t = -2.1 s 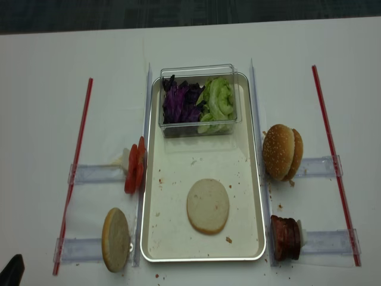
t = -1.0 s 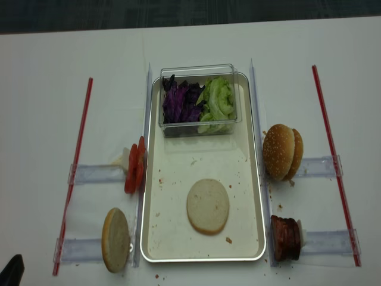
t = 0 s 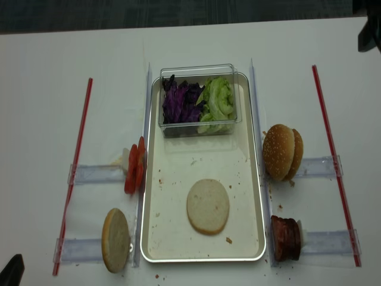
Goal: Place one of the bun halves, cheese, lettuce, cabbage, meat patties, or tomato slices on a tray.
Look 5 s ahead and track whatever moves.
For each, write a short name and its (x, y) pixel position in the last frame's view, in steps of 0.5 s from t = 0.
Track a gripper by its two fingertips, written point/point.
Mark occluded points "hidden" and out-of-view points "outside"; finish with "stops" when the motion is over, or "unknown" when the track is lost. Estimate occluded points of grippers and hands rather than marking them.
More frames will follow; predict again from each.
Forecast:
right gripper: (360, 51)/(380, 52) (340, 17)/(363, 20) (333, 11)/(356, 13) (323, 16)/(345, 18) (254, 52)/(274, 52) (208, 72)/(227, 72) (204, 94)/(222, 92) (204, 103)/(221, 101) (204, 110)/(223, 109) (206, 112)/(223, 110) (210, 113)/(219, 112)

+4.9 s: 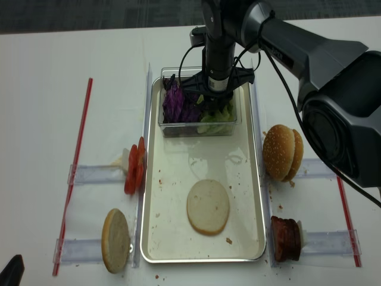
green lettuce leaf: (216, 105) (216, 105) (216, 103) (215, 97) (214, 88) (212, 84) (208, 75) (207, 109) (205, 151) (204, 192) (203, 195)
right gripper: (209, 113)/(220, 112) (213, 113)/(217, 112) (213, 110)/(217, 109) (213, 98)/(217, 98) (212, 86)/(216, 86) (210, 82)/(213, 82) (206, 74)/(210, 74) (204, 109)/(208, 109) (202, 154)/(206, 153) (201, 196)/(204, 196) (201, 198)/(204, 198)

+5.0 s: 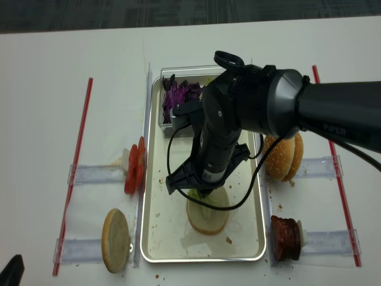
right gripper: (201, 198)/(204, 198) (203, 204)/(208, 202) (196, 209)/(219, 200) (190, 207)/(223, 192) (181, 147)/(220, 135) (189, 85)/(229, 76) (230, 44)/(270, 40) (290, 18)/(327, 17) (316, 9)/(352, 10) (321, 8)/(357, 10) (338, 35)/(369, 37)

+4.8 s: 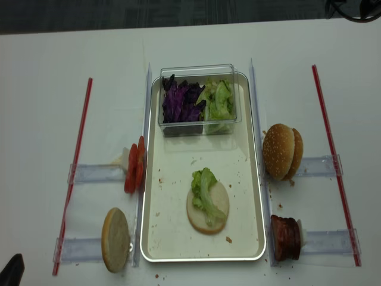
right gripper: (327, 18)/(364, 20) (359, 71)/(380, 72) outside outside outside outside outside outside outside outside outside

